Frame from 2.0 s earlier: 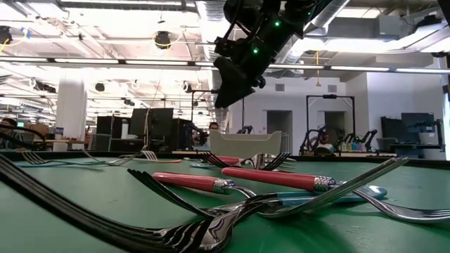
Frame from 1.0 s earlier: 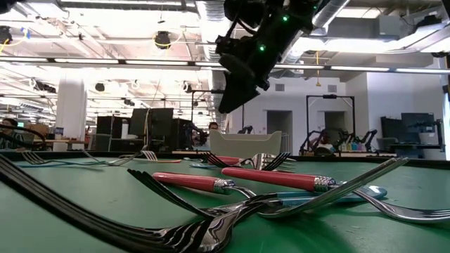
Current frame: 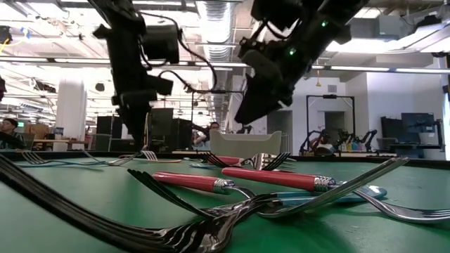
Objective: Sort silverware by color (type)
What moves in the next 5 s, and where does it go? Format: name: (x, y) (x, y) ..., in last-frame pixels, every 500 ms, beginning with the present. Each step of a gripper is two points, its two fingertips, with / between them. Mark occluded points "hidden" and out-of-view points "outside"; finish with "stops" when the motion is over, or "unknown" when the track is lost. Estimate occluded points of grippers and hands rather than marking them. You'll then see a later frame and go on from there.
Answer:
orange-handled fork: (135, 160) (104, 132) (72, 103) (53, 76) (45, 86) (22, 77) (4, 73) (3, 93) hidden hidden hidden
robot's left gripper: (136, 139)/(139, 142) (126, 165)/(128, 167) (116, 139)/(116, 139) (76, 67)/(76, 67) outside outside outside outside outside outside outside
robot's right gripper: (237, 121)/(243, 124) (247, 118)/(253, 119) (233, 107)/(240, 110) (225, 98)/(233, 102) (223, 96)/(231, 100) (222, 95)/(230, 100) (222, 95)/(230, 100) (221, 94)/(230, 100) (222, 94)/(229, 100) (226, 99)/(234, 104) (228, 100)/(235, 105)

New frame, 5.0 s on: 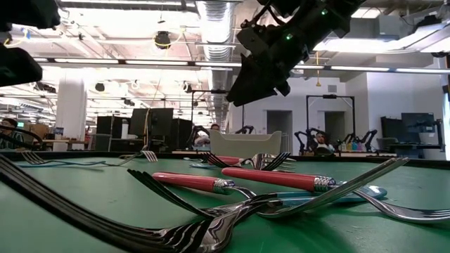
robot's left gripper: outside outside outside outside outside outside outside outside outside (36, 92)/(32, 78) (141, 93)/(138, 87)
robot's right gripper: (228, 100)/(235, 105) (228, 99)/(235, 104) (228, 99)/(235, 104) (228, 99)/(235, 104) (228, 99)/(235, 104) (228, 98)/(234, 103) (228, 98)/(235, 103) (228, 98)/(235, 103) (238, 96)/(244, 100) (245, 97)/(249, 103) (246, 120)/(249, 121)

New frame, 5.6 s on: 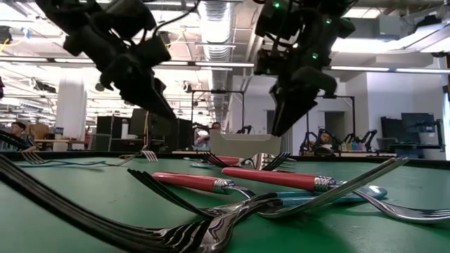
blue-handled fork: (255, 167) (259, 160) (289, 139) (379, 86) hidden hidden hidden hidden hidden hidden hidden
blue-handled fork: (240, 164) (242, 158) (237, 147) (250, 157) (250, 158) (250, 158) (250, 158) (250, 158) (250, 158) (250, 158) (256, 128)
red-handled fork: (251, 162) (251, 162) (252, 161) (266, 162) stops
robot's left gripper: (174, 119)/(170, 118) (175, 128)/(172, 127) (177, 126)/(176, 125) (191, 110)/(190, 110) (198, 98)/(200, 98) (200, 95)/(202, 94) (199, 98)/(201, 97) (191, 111)/(192, 110) (215, 119)/(215, 119) (240, 150)/(240, 153) (245, 159)/(245, 159)
robot's right gripper: (276, 136)/(273, 135) (272, 171)/(267, 167) (296, 142)/(296, 143) (414, 82)/(414, 83) outside outside outside outside (401, 114)/(401, 115) (356, 111)/(357, 110) (317, 87)/(325, 90)

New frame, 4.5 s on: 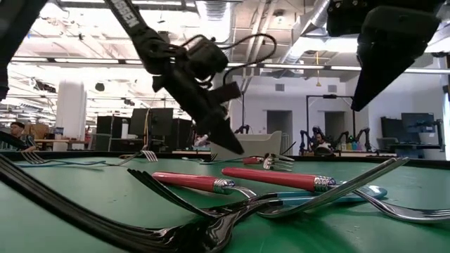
blue-handled fork: (250, 158) (256, 128) (254, 96) (257, 81) (257, 79) (284, 103) hidden hidden hidden hidden hidden
robot's left gripper: (240, 150)/(240, 153) (245, 159)/(245, 159) (253, 100)/(253, 100) (254, 86)/(254, 87) (262, 81)/(262, 82) (257, 89)/(258, 91) (251, 106)/(252, 107) (209, 77)/(210, 76) (182, 73)/(183, 72) (178, 80)/(180, 79) (170, 92)/(171, 91)
robot's right gripper: (356, 111)/(357, 110) (317, 87)/(325, 90) (293, 81)/(311, 90) (287, 68)/(308, 82) (286, 70)/(294, 75) (307, 61)/(308, 62) (447, 16)/(446, 17) outside outside (335, 85)/(340, 89) (254, 141)/(267, 144)

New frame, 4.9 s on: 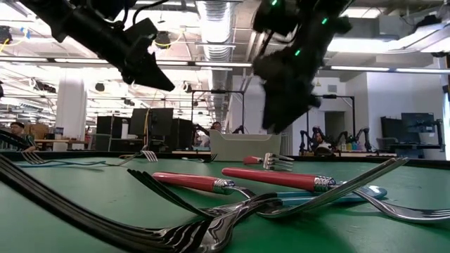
red-handled fork: (267, 162) (260, 160) (259, 138) (261, 103) (253, 100) (223, 113) (228, 122) (236, 132) (243, 143) stops
robot's left gripper: (172, 89)/(174, 88) (166, 97)/(167, 96) (175, 107)/(176, 107) (174, 94)/(176, 94) (170, 83)/(172, 84) (182, 61)/(183, 61) (171, 74)/(174, 76) (166, 80)/(169, 82) (158, 96)/(162, 97) (145, 112)/(154, 110) (136, 147)/(149, 142)
robot's right gripper: (262, 130)/(274, 135) (265, 174)/(276, 172) (245, 123)/(246, 123) (269, 101)/(269, 100) (258, 103)/(258, 103) (231, 127)/(231, 128) (240, 129)/(240, 129) (246, 108)/(246, 108) (246, 129)/(249, 128) (245, 103)/(253, 104) (240, 94)/(247, 96)

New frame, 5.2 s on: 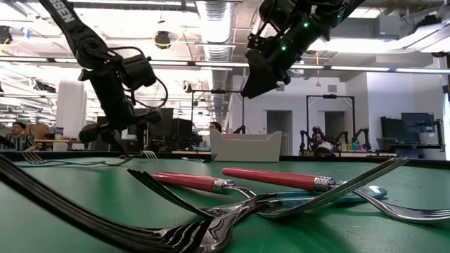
orange-handled fork: (140, 155) (140, 155) (138, 150) (105, 96) (94, 74) (83, 53) (85, 42) (106, 47) (127, 57) (130, 79) (117, 77)
robot's left gripper: (130, 155)/(143, 151) (133, 161)/(144, 158) (147, 154)/(148, 154) (127, 104)/(127, 103) (54, 39)/(54, 39) (15, 45)/(15, 45) (100, 45)/(100, 45) (128, 51)/(128, 51) (128, 55)/(128, 55) (137, 43)/(134, 37) (145, 53)/(143, 50)
robot's right gripper: (241, 96)/(248, 97) (245, 101)/(251, 101) (248, 110)/(252, 111) (233, 92)/(238, 94) (228, 86)/(233, 89) (222, 74)/(226, 79) (195, 14)/(201, 34) (159, 8)/(167, 33) (161, 23)/(162, 24) (156, 28)/(156, 30) (153, 22)/(153, 23)

